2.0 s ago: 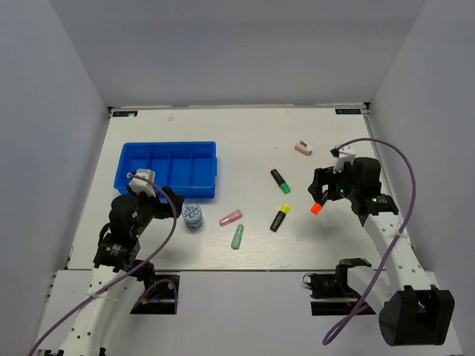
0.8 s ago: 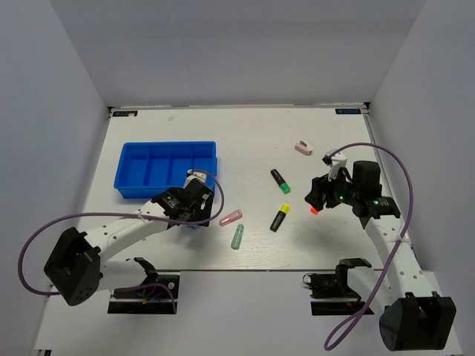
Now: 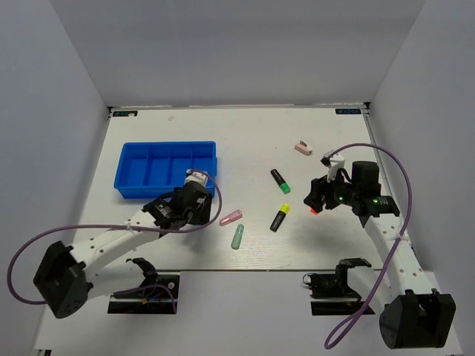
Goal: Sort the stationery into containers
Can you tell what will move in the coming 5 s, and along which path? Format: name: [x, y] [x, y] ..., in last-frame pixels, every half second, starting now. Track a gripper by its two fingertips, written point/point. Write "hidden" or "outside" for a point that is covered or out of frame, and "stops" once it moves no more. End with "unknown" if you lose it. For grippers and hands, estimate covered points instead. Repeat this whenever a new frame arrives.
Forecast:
round blue-and-white tub: hidden [146, 163] [142, 159] [134, 160] [133, 170] [132, 174] [125, 176] stops
translucent pink correction tape: [231, 217] [231, 217] [231, 217] [231, 217] [231, 217] [231, 217] [231, 217] [231, 217] [231, 217] [228, 214] [219, 175]
robot's left gripper: [186, 211]/[205, 215] [137, 168]/[156, 161] [130, 162]/[148, 156] [122, 162]/[141, 158] [121, 171]/[140, 167] [119, 171]/[141, 166] [187, 164]/[202, 167] [230, 214]/[238, 223] [229, 210]/[237, 220] [232, 212]/[235, 216] [230, 180]/[236, 184]
robot's right gripper: [305, 200]/[319, 192] [310, 197]/[310, 197] stops

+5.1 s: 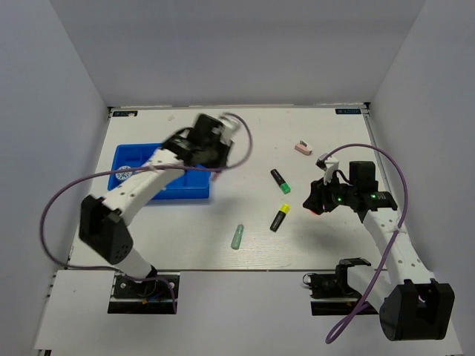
translucent pink correction tape: [217, 171] [158, 159] [151, 172] [153, 178] stops
translucent green correction tape: [237, 237] [237, 237] [237, 237] [237, 237] [237, 237] [237, 237] [218, 215] [178, 173] [155, 163] [145, 177] [146, 180]
robot's left gripper: [219, 165]/[225, 168] [143, 158]/[150, 157] [145, 165]/[151, 164] [216, 184]/[231, 191] [226, 228]/[244, 238] [231, 232]/[244, 238] [233, 233]/[239, 235] [176, 169]/[183, 169] [151, 162]/[157, 161] [138, 167]/[155, 164] [174, 181]/[194, 181]
robot's right gripper: [303, 204]/[312, 198] [303, 204]/[312, 198] [303, 205]/[312, 198] [302, 206]/[314, 197] [305, 203]/[318, 196] [305, 203]/[318, 197] [305, 203]/[319, 197] [312, 200]/[312, 200] [311, 200]/[313, 199] [307, 202]/[317, 197] [297, 199]/[304, 194]

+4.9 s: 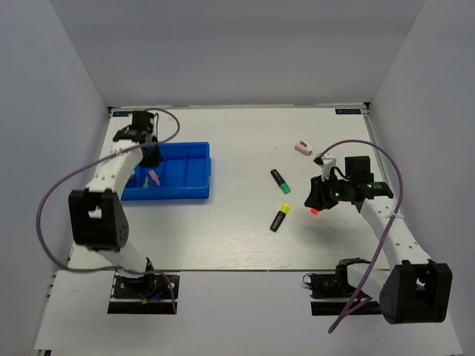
green-capped black highlighter: [281, 181] [281, 181] [281, 181] [279, 181] [271, 183] [212, 167] [174, 157] [168, 164] [181, 170] stops
robot's left gripper: [157, 167]/[157, 167] [187, 222]/[208, 232] [184, 219]/[206, 231] [183, 218]/[205, 229] [185, 217]/[206, 230] [186, 209]/[206, 224] [185, 204]/[205, 218] [185, 193]/[207, 207] [188, 197]/[204, 207] [231, 202]/[248, 215] [263, 213]/[280, 227]
robot's right gripper: [305, 203]/[310, 200] [274, 173]/[284, 167] [276, 182]/[287, 176] [278, 187]/[286, 182] [274, 190]/[278, 187] [212, 165]/[215, 162] [174, 163]/[175, 159] [167, 168]/[169, 165] [170, 154]/[170, 153] [263, 137]/[263, 137] [313, 188]/[313, 188]

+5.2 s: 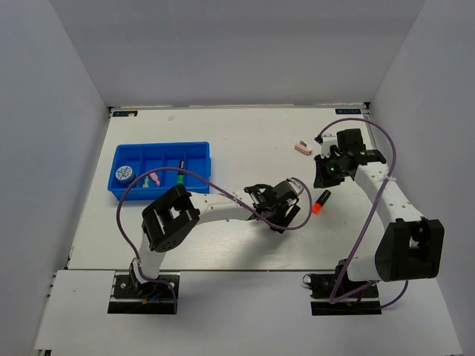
yellow-capped black highlighter: [280, 218] [280, 218] [265, 219] [217, 179] [176, 166] [172, 173] stops
orange-capped black highlighter: [321, 202] [321, 202] [321, 202] [321, 202] [321, 202] [321, 202] [321, 202] [321, 202] [319, 202] [305, 200] [254, 182]
robot's left gripper: [266, 213]/[283, 227] [274, 213]/[285, 220] [260, 217]/[266, 222] [203, 156]/[211, 158] [171, 163]/[178, 163] [174, 160]/[175, 160] [200, 212]/[219, 224] [189, 216]/[209, 231] [185, 214]/[206, 228] [181, 210]/[203, 224] [165, 199]/[190, 209]
robot's right gripper: [315, 186]/[315, 186] [316, 185]/[316, 185] [310, 187]/[322, 185] [315, 187]/[315, 187] [310, 190]/[317, 189] [311, 194]/[321, 191] [325, 214]/[323, 201] [327, 205]/[321, 190] [327, 206]/[320, 193] [315, 210]/[312, 205] [252, 175]/[253, 171]

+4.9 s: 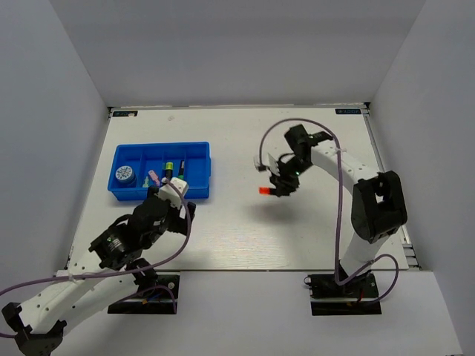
orange-capped black highlighter: [273, 191] [208, 164] [178, 160] [169, 162] [176, 173] stops
small pink stapler: hidden hidden [304, 148] [304, 148] [304, 148] [304, 148] [304, 148] [304, 148] [303, 146] [258, 150] [196, 165]
robot's left gripper: [169, 202]/[193, 213] [155, 196]/[182, 202] [149, 196]/[176, 200] [147, 195]/[175, 199] [166, 198]/[166, 198] [178, 203]/[201, 215] [177, 204]/[200, 216] [177, 206]/[200, 217] [177, 205]/[200, 217] [165, 196]/[191, 205] [155, 195]/[182, 201]
robot's right gripper: [277, 195]/[276, 190] [198, 180]/[201, 178] [177, 163]/[181, 162] [166, 160]/[174, 157] [188, 152]/[188, 152] [281, 139]/[298, 125] [299, 156]/[312, 142] [303, 154]/[314, 140] [304, 150]/[308, 146] [258, 145]/[261, 141] [191, 171]/[194, 167]

